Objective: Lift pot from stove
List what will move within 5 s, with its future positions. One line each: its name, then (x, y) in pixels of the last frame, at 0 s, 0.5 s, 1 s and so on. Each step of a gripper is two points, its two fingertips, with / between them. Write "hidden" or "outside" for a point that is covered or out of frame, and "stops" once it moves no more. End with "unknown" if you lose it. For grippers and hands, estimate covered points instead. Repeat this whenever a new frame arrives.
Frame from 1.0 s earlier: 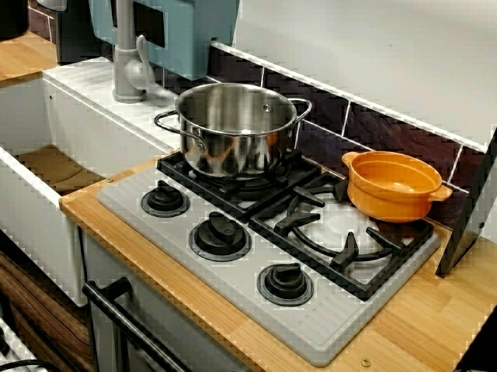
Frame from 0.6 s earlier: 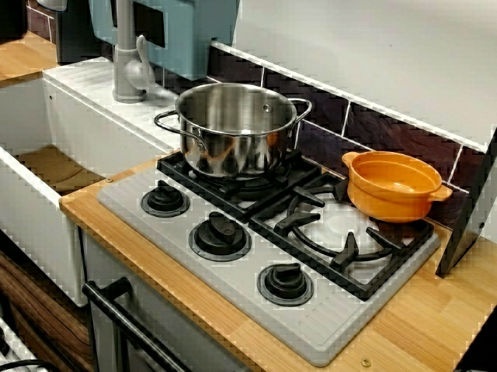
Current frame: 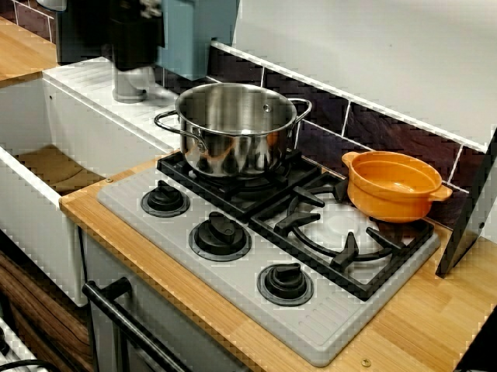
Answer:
orange pot with two handles: (394, 186) (394, 186) (394, 186) (394, 186) (394, 186) (394, 186) (394, 186) (394, 186) (386, 178) (376, 168) (366, 157)
black robot gripper: (136, 67)/(94, 40) (252, 101)/(212, 68) (312, 117)/(274, 84) (351, 142)/(320, 110) (390, 167)/(367, 136) (399, 189)/(378, 159) (396, 203)/(377, 172) (389, 213)/(373, 180) (386, 207)/(374, 178) (385, 197)/(375, 175) (383, 187)/(376, 171)

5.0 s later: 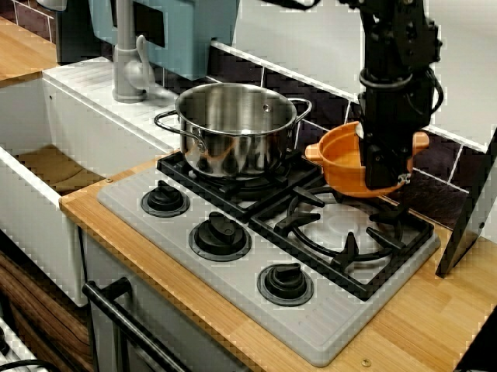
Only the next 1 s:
orange pot with two handles: (366, 157) (362, 135) (361, 105)
black robot gripper: (383, 187)/(376, 171) (380, 164)/(373, 149) (381, 131)/(374, 116)

